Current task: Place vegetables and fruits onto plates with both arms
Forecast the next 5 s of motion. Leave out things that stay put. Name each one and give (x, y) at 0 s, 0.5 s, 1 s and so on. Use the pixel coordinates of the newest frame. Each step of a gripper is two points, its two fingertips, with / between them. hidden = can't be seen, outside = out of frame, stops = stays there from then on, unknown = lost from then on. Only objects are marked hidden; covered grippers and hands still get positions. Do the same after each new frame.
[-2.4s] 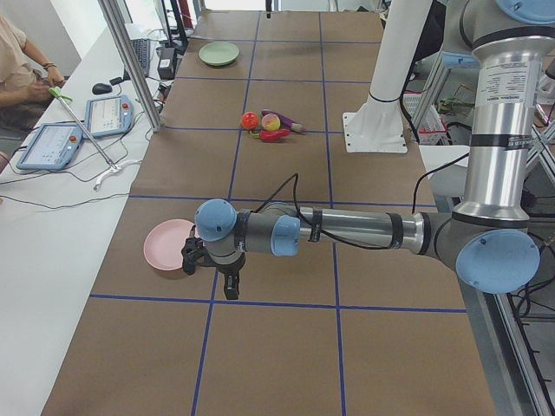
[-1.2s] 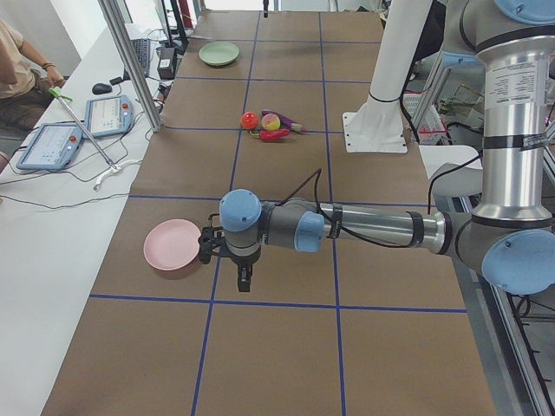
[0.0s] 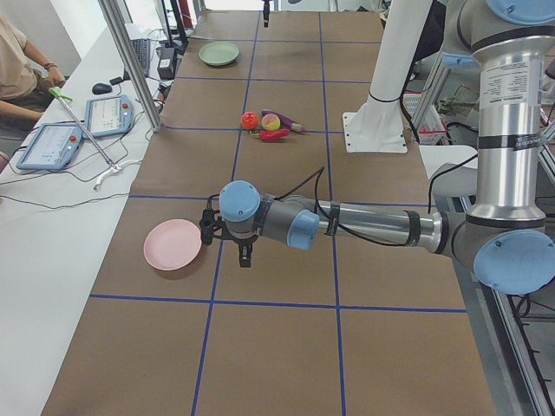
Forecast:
red round fruit: (249, 120) (249, 120) (249, 120) (249, 120) (249, 120) (249, 120) (249, 120) (249, 120) (242, 110) (233, 95) (226, 73)
robot's left gripper: (246, 259)/(248, 230) (239, 241)/(240, 212) (235, 224)/(236, 198) (235, 218)/(236, 192) (235, 218)/(237, 192) (235, 217)/(237, 190) (235, 215)/(237, 189) (236, 215)/(237, 189) (236, 211)/(238, 186) (241, 184)/(240, 161) (254, 153)/(255, 134)
robot's right gripper: (266, 28)/(267, 23) (259, 37)/(262, 32) (251, 56)/(256, 50) (244, 84)/(252, 78) (243, 107)/(251, 100) (247, 115)/(255, 108) (246, 119)/(254, 112) (247, 123)/(255, 116) (247, 124)/(254, 118) (235, 110)/(243, 106) (218, 70)/(226, 67)

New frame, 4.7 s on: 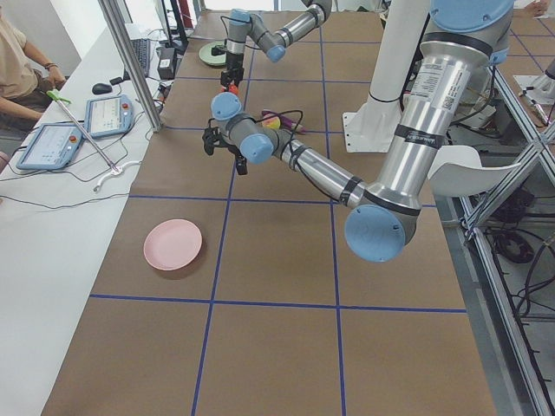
red round fruit: (230, 89) (223, 64) (219, 46) (220, 49) (219, 52) stops
red chili pepper: hidden hidden (272, 134) (272, 134) (272, 134) (272, 134) (272, 134) (252, 148) (226, 168) (208, 191) (194, 214)
robot's left gripper: (244, 173)/(244, 151) (261, 145)/(262, 126) (270, 135)/(272, 118) (273, 137)/(276, 121) (277, 137)/(280, 123) (283, 140)/(286, 126) (284, 139)/(285, 132) (273, 142)/(274, 138) (246, 166)/(246, 161) (206, 207)/(205, 202) (180, 231)/(180, 226)
robot's right gripper: (226, 95)/(235, 92) (217, 61)/(224, 57) (218, 48)/(223, 41) (220, 47)/(225, 39) (218, 48)/(224, 39) (217, 47)/(223, 38) (217, 46)/(223, 37) (217, 44)/(223, 35) (222, 40)/(227, 32) (231, 37)/(237, 31) (240, 40)/(246, 35)

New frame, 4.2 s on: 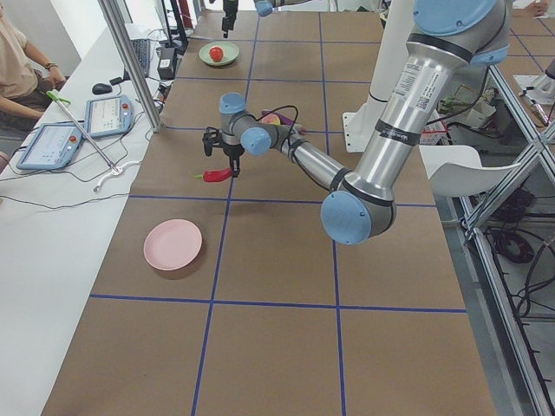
red chili pepper: (217, 175) (203, 199) (190, 222) (176, 246) stops
robot's left gripper: (235, 178)/(234, 173) (193, 219)/(193, 214) (178, 232)/(177, 224) (181, 215)/(179, 195) (192, 186)/(188, 167) (202, 173)/(197, 154) (203, 171)/(198, 152) stops
robot's right gripper: (226, 39)/(231, 32) (234, 37)/(240, 31) (243, 43)/(249, 38) (258, 63)/(266, 58) (264, 79)/(274, 75) (258, 93)/(269, 88) (259, 109)/(270, 103) (260, 123)/(271, 115) (261, 123)/(271, 114) (263, 124)/(272, 113) (264, 126)/(273, 115)

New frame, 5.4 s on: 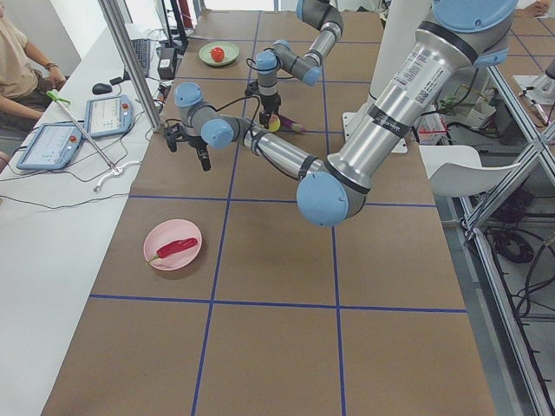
yellow-pink peach: (271, 122) (264, 108) (256, 95) (237, 66) (220, 42) (221, 42) (223, 42) (224, 43) stops
robot's left gripper: (207, 170)/(201, 151) (211, 167)/(206, 149) (237, 150)/(233, 133) (260, 128)/(260, 113) (265, 123)/(271, 110) (268, 121)/(274, 108) (270, 119)/(277, 105) (273, 124)/(282, 112) (280, 126)/(289, 116) (279, 128)/(286, 119) (277, 129)/(282, 123)
robot's right gripper: (267, 129)/(275, 117) (268, 128)/(276, 119) (254, 108)/(261, 99) (227, 66)/(236, 59) (215, 44)/(224, 37) (216, 40)/(225, 34) (218, 44)/(227, 37) (215, 43)/(226, 36) (217, 33)/(229, 29) (226, 27)/(238, 23) (232, 26)/(243, 22)

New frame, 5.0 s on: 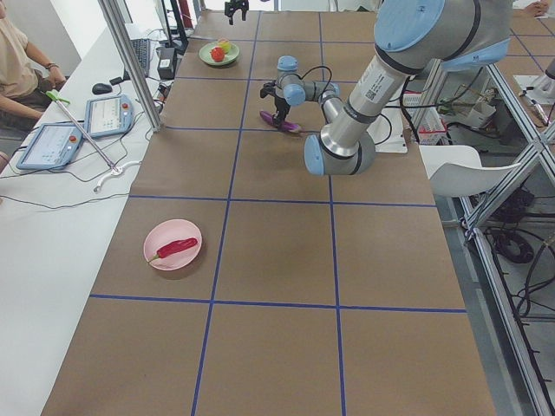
purple eggplant: (280, 122) (251, 141) (223, 159) (201, 187) (180, 217) (173, 225) (174, 230) (176, 236) stops
robot's left gripper: (277, 129)/(282, 123) (253, 126)/(256, 121) (222, 164)/(224, 158) (194, 213)/(193, 206) (184, 227)/(182, 221) (178, 230)/(175, 223) (178, 230)/(173, 214) (189, 227)/(187, 204) (225, 234)/(227, 208) (272, 258)/(274, 229) (290, 255)/(291, 225)
robot's right gripper: (232, 26)/(244, 22) (243, 22)/(253, 18) (252, 21)/(259, 16) (253, 20)/(260, 16) (253, 20)/(260, 16) (253, 20)/(260, 16) (253, 20)/(260, 16) (255, 14)/(261, 10) (266, 9)/(271, 5) (274, 6)/(278, 1) (278, 7)/(280, 2)

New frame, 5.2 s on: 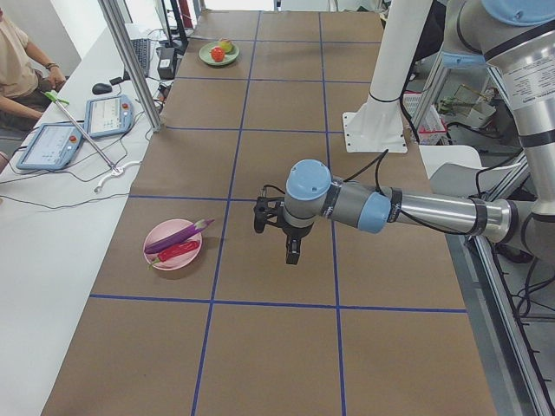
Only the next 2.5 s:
robot's left gripper: (288, 259)/(291, 230) (275, 268)/(281, 238) (270, 265)/(276, 235) (267, 262)/(274, 232) (261, 257)/(270, 228) (259, 256)/(268, 227)
robot's right gripper: (279, 8)/(280, 1) (278, 11)/(279, 4) (276, 13)/(277, 6) (275, 12)/(275, 5) (271, 12)/(271, 5) (269, 12)/(269, 5)

